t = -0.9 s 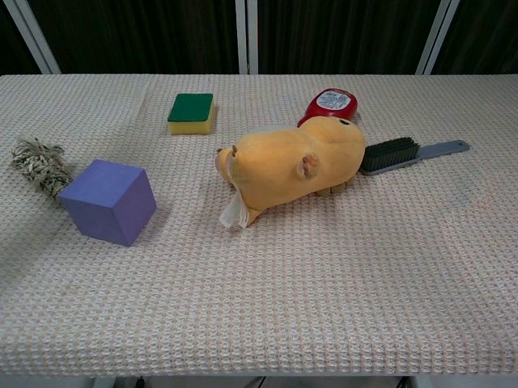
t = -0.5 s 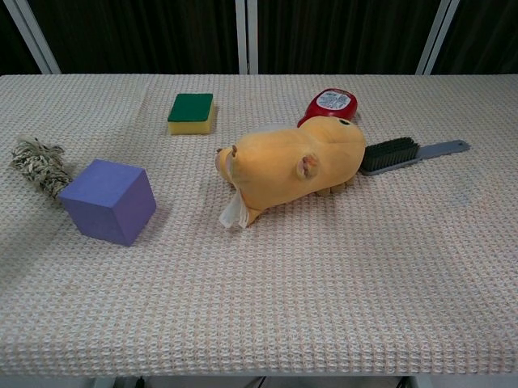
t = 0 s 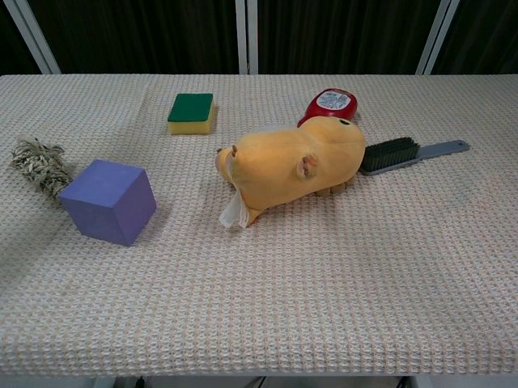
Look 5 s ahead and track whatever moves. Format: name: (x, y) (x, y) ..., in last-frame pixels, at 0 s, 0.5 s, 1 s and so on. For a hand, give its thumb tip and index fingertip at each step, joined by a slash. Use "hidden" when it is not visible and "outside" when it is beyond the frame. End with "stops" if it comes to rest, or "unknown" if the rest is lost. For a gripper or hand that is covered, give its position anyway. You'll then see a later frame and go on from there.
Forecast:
five-fingered robot hand: outside (454, 89)/(465, 10) (362, 170)/(325, 103) (343, 180)/(307, 139) (326, 185)/(298, 153) (315, 188)/(295, 163) (306, 182)/(299, 166) (319, 182)/(299, 160) (316, 180)/(302, 159) (310, 176)/(307, 160) (329, 168)/(322, 133)

